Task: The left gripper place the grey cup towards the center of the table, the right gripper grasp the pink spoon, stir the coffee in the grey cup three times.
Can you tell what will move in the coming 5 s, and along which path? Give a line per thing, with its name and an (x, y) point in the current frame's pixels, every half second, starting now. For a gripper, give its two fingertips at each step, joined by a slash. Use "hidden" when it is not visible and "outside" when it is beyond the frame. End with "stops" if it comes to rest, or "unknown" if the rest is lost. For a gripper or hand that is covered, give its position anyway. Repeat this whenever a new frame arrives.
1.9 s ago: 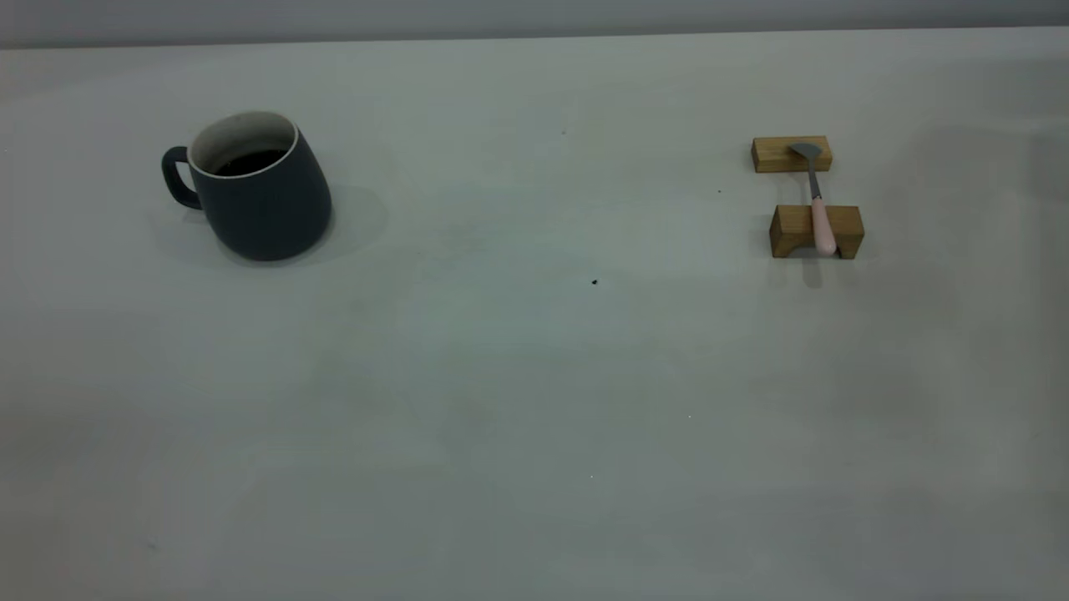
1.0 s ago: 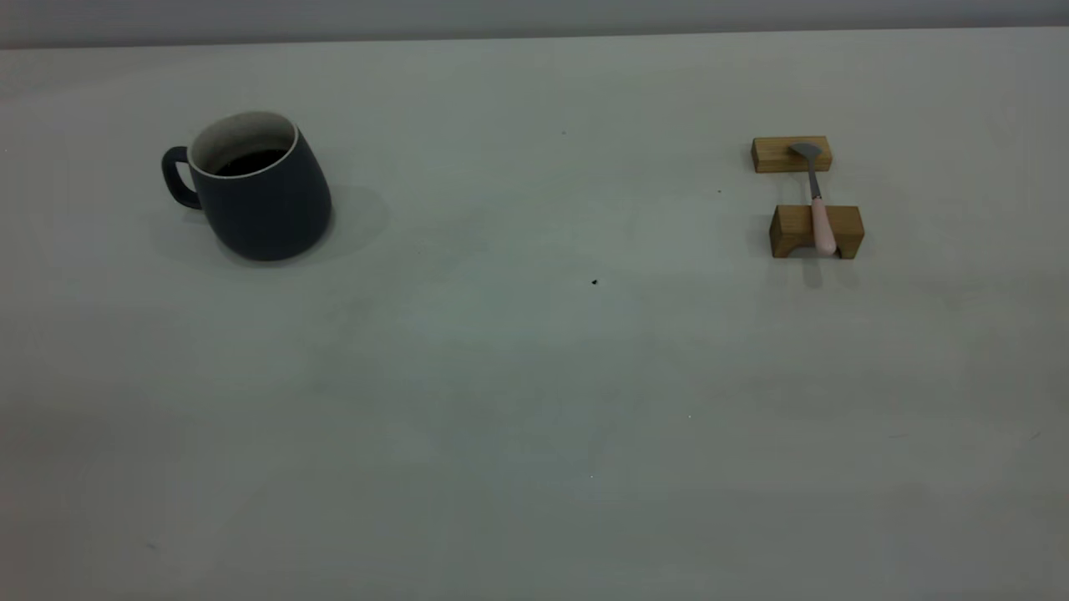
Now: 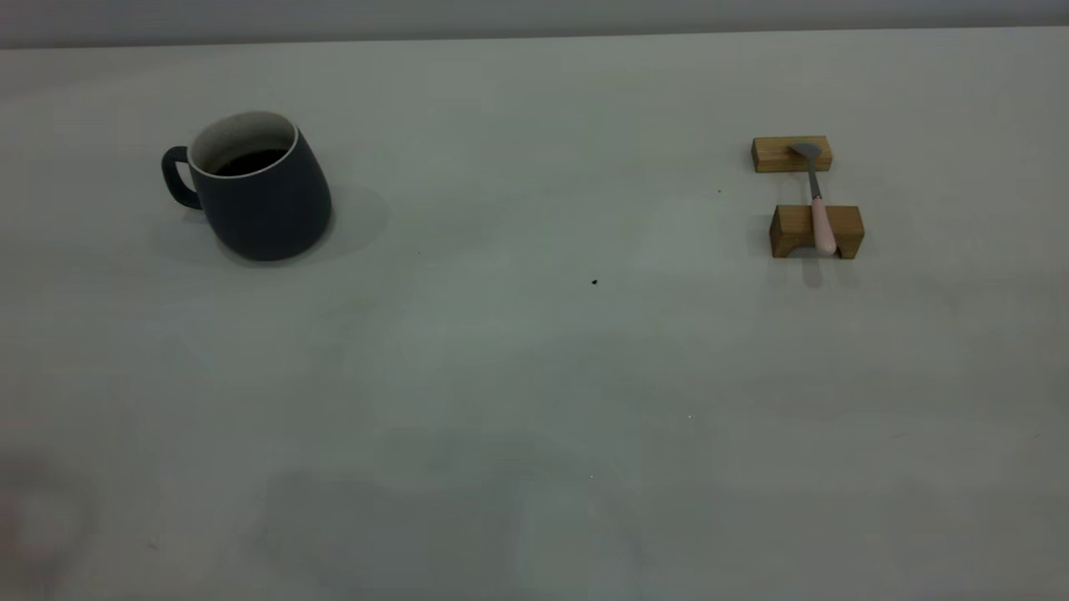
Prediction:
grey cup: (254, 185) (254, 185) (254, 185) (254, 185) (291, 185) (406, 196) (496, 202) stops
robot's left gripper: outside outside/(15, 97) (137, 73)/(141, 120) (192, 124)/(170, 169) (219, 160)/(201, 192) (336, 180)/(330, 198) (440, 180)/(436, 213) (423, 38)/(433, 104) outside outside outside

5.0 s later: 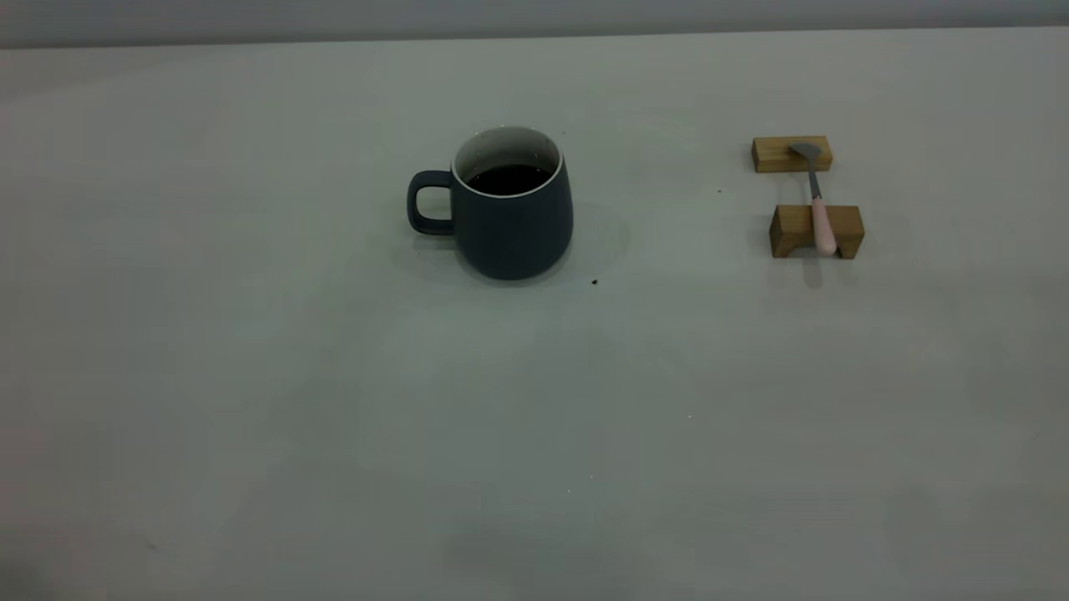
pink-handled spoon: (815, 199) (815, 199) (815, 199) (815, 199) (815, 199) (815, 199) (815, 199) (815, 199) (815, 199) (820, 195) (844, 136)
robot's right gripper: outside outside outside outside outside outside (1036, 146)/outside (858, 224)/(939, 210) (808, 253)/(877, 238) (802, 262)/(854, 249) (872, 230)/(886, 226)

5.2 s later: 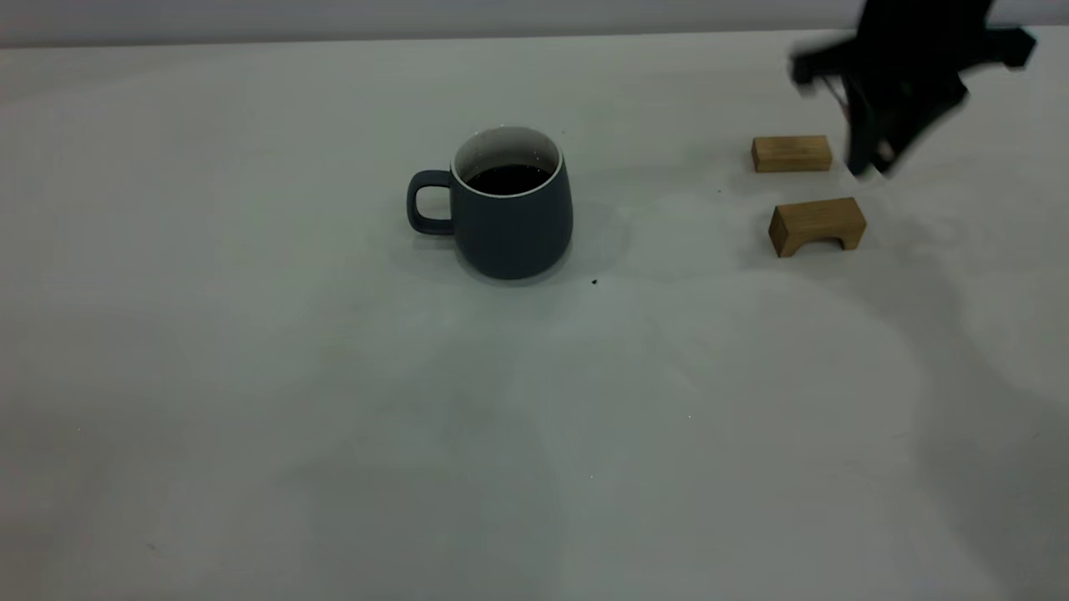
pink-handled spoon: (855, 107) (690, 74) (525, 41) (474, 62) (499, 118) (506, 148) (499, 160) (501, 145) (479, 143) (509, 170) (506, 201)
robot's right gripper: (852, 168)/(867, 166) outside/(510, 7) outside (426, 49)/(422, 61) (436, 63)/(433, 75) (423, 80)/(421, 91) (444, 92)/(443, 102) (472, 94)/(472, 106) (435, 73)/(434, 86) (454, 112)/(456, 125) (436, 73)/(476, 165)

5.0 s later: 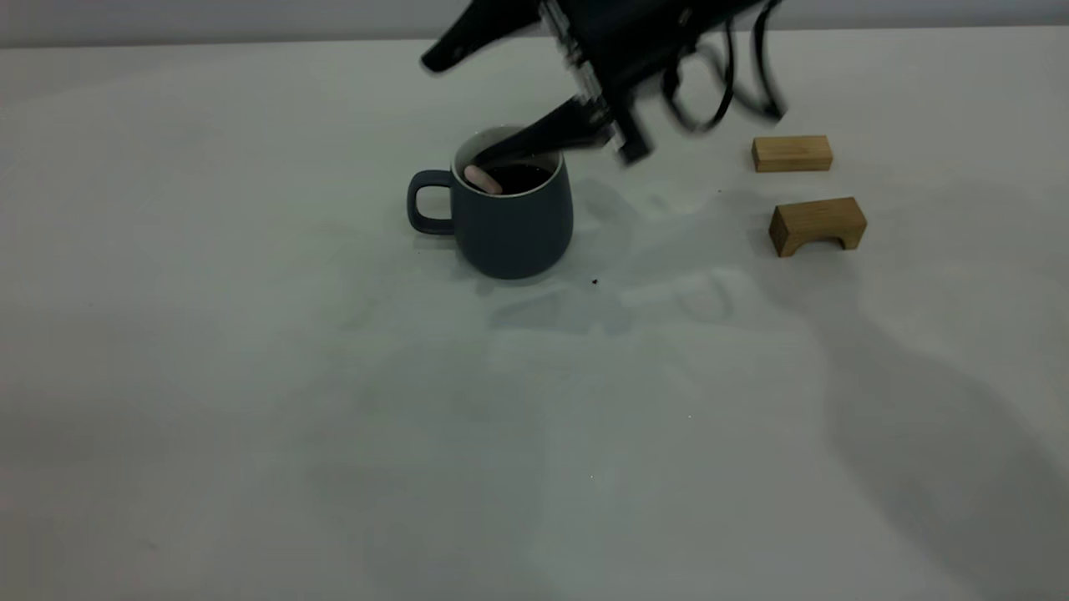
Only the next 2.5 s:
robot's right gripper: (439, 62)/(484, 157) outside outside outside outside outside

